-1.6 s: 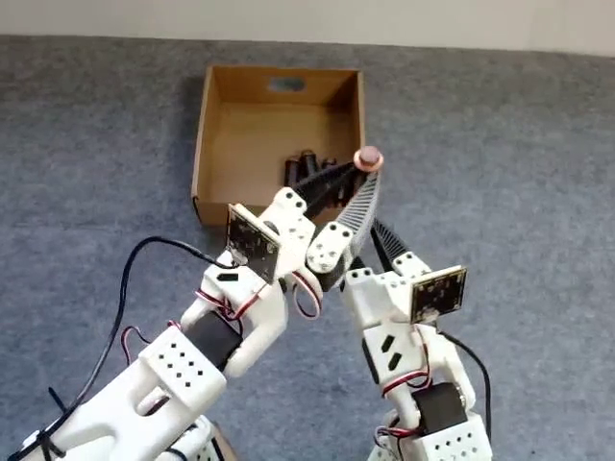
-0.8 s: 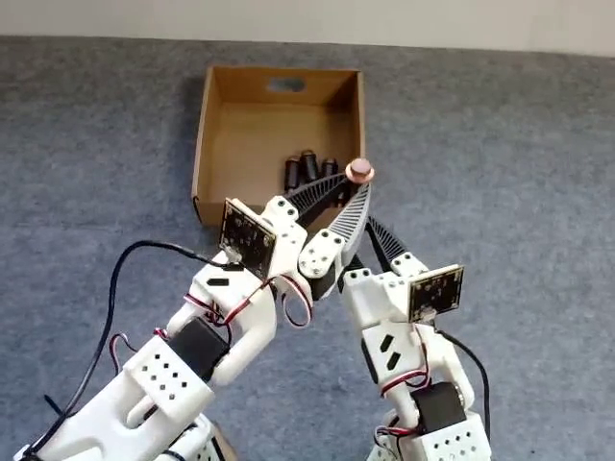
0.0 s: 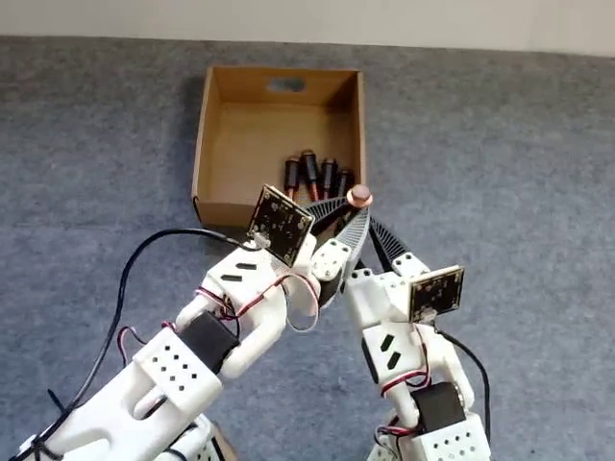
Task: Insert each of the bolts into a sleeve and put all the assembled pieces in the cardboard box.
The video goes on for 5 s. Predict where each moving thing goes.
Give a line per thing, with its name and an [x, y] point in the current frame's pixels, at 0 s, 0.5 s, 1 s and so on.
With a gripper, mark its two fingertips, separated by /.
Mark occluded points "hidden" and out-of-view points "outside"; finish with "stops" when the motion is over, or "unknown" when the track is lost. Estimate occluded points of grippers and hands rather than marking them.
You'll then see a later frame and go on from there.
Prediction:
orange bolt: [357, 209] [350, 221] [345, 230] [348, 233] [355, 221] hidden hidden hidden hidden hidden [277, 185]
black sleeve: hidden hidden [345, 232] [348, 235] [354, 223] hidden hidden hidden hidden hidden [276, 181]
left gripper: [350, 200]/[367, 206] [340, 214]/[357, 221] [305, 219]/[322, 226] [191, 231]/[203, 232] [154, 265]/[164, 265] [158, 284]/[168, 284] [160, 293]/[169, 293] [161, 303]/[171, 303] stops
right gripper: [339, 224]/[368, 218] [334, 225]/[364, 219] [331, 226]/[360, 220] [333, 227]/[363, 222] [339, 214]/[371, 208] [327, 199]/[357, 195] [302, 192]/[328, 189] [276, 185]/[298, 182] [266, 180]/[288, 177] [267, 176]/[291, 173] [269, 171]/[295, 167]

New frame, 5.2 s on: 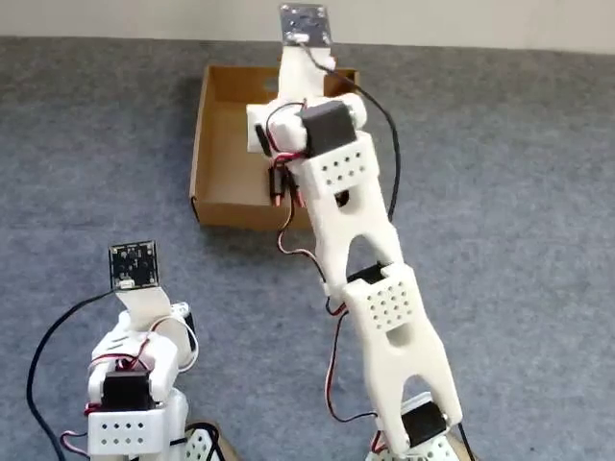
left gripper: [161, 306]/[171, 306] [161, 306]/[171, 306] [161, 306]/[171, 306] [163, 319]/[173, 319] [171, 329]/[181, 329] [174, 333]/[184, 333] stops
right gripper: [273, 165]/[300, 160] [297, 158]/[327, 154] [319, 200]/[351, 193] [357, 262]/[382, 260] [352, 295]/[375, 293] [351, 316]/[373, 314] [354, 330]/[375, 327] [355, 336]/[376, 333] stops

